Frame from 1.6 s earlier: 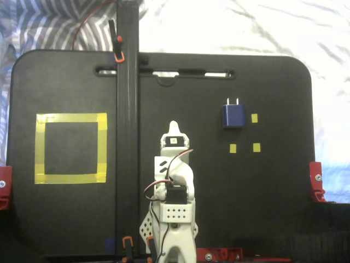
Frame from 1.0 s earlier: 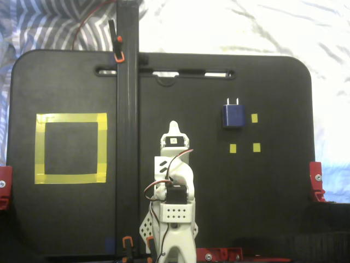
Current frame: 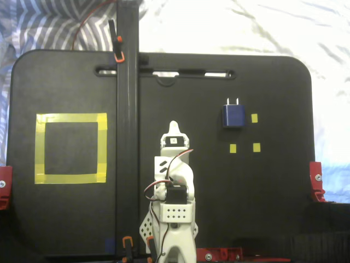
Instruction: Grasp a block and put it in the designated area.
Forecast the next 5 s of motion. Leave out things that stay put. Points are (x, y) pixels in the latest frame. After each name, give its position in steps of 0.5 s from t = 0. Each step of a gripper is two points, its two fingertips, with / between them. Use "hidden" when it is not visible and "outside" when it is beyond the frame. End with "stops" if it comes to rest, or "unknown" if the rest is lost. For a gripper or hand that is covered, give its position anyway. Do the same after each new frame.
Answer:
white robot gripper: (173, 122)/(173, 125) (173, 122)/(173, 125) (173, 122)/(173, 125) (173, 122)/(173, 125) (174, 122)/(174, 125) (177, 120)/(177, 123) (185, 111)/(187, 114) (196, 107)/(199, 110) (210, 112)/(213, 114) (233, 114)/(236, 115) (240, 114)/(246, 114)

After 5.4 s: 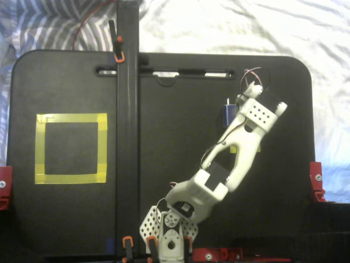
blue wall charger: (234, 115) (234, 115) (234, 115) (234, 115) (234, 115) (233, 114) (229, 110) (220, 106) (205, 100) hidden hidden
white robot gripper: (238, 114)/(247, 114) (218, 111)/(246, 114) (215, 115)/(245, 116) (217, 118)/(244, 117) (220, 119)/(243, 118) (220, 118)/(243, 117) (215, 113)/(238, 113) (207, 109)/(230, 109) (179, 103)/(204, 105) (136, 110)/(161, 109) (98, 127)/(121, 120)

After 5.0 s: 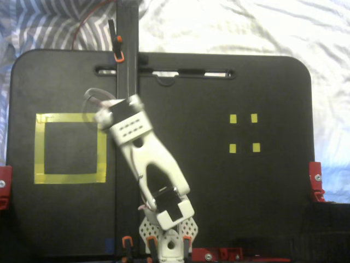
white robot gripper: (100, 125)/(123, 119) (74, 142)/(97, 134) (69, 145)/(91, 138) (66, 146)/(88, 139) (64, 146)/(86, 141) (61, 148)/(85, 142) (58, 150)/(85, 142) (60, 149)/(87, 140) (64, 147)/(90, 138) (67, 146)/(92, 136) (71, 142)/(95, 131)

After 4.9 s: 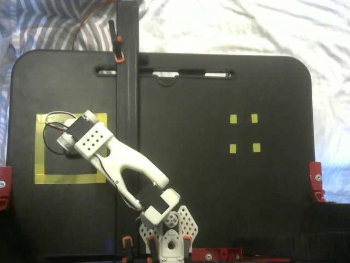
white robot gripper: (67, 146)/(92, 136) (90, 125)/(106, 107) (120, 100)/(130, 92) (151, 75)/(155, 76) (168, 71)/(168, 74) (164, 89)/(165, 91) (164, 98)/(165, 101) (165, 110)/(166, 114) (168, 120)/(169, 123) stops

